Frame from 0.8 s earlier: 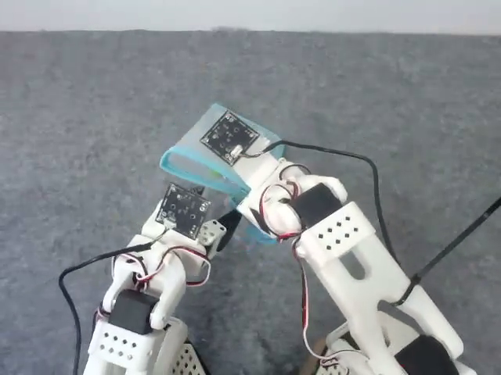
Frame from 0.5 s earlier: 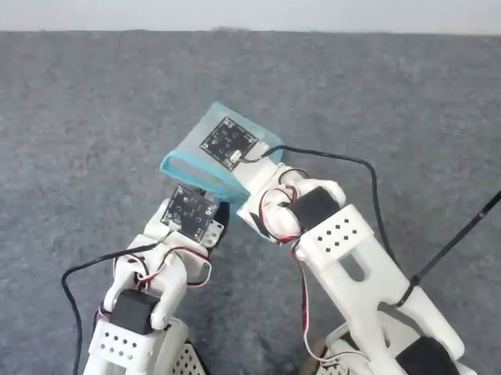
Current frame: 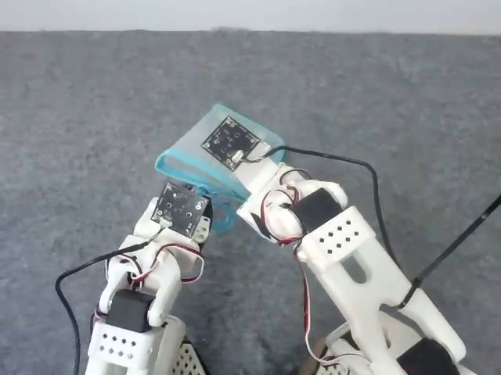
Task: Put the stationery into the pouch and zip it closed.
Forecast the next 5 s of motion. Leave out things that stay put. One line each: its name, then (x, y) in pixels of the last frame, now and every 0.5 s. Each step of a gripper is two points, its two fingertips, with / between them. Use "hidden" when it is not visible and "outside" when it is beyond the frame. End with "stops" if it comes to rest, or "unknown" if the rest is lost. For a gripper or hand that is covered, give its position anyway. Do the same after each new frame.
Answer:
translucent pouch with blue zipper: (227, 158) (227, 158) (235, 155) (238, 158) (239, 159) (239, 159) (239, 159) (242, 155) (251, 147) (257, 146) (264, 149)
left gripper: (195, 190)/(201, 193) (179, 187)/(184, 189) (177, 187)/(183, 189) (173, 186)/(179, 188) (172, 186)/(178, 188) (172, 186)/(178, 188) (172, 186)/(178, 188) (174, 186)/(179, 189) (178, 187)/(184, 189) (184, 188)/(189, 190) (185, 189)/(195, 191)
right gripper: (247, 189)/(252, 184) (248, 191)/(254, 185) (267, 182)/(273, 177) (296, 175)/(303, 170) (270, 191)/(281, 182) (245, 216)/(265, 192) (233, 221)/(259, 190) (242, 198)/(264, 178) (267, 182)/(274, 176) (283, 177)/(289, 172) (301, 181)/(311, 175)

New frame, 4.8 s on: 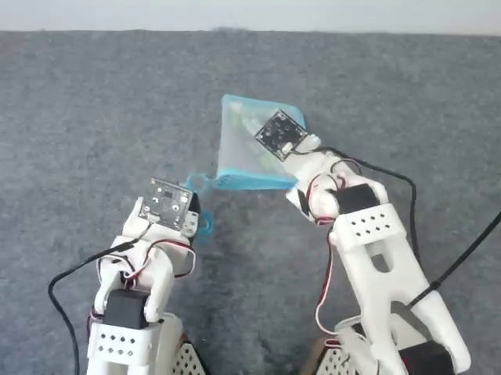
translucent pouch with blue zipper: (261, 145) (268, 155) (275, 165) (282, 174) stops
left gripper: (189, 189)/(194, 191) (178, 188)/(195, 189) (167, 186)/(197, 187) (157, 185)/(198, 184) (159, 184)/(199, 183) (177, 191)/(195, 192) (183, 226)/(189, 227) (182, 235)/(188, 237) stops
right gripper: (293, 174)/(299, 170) (317, 193)/(335, 185) (340, 213)/(371, 200) (362, 231)/(404, 216) (362, 236)/(399, 226) (359, 239)/(377, 235) (358, 239)/(365, 238) (358, 249)/(365, 248) (357, 252)/(365, 251) stops

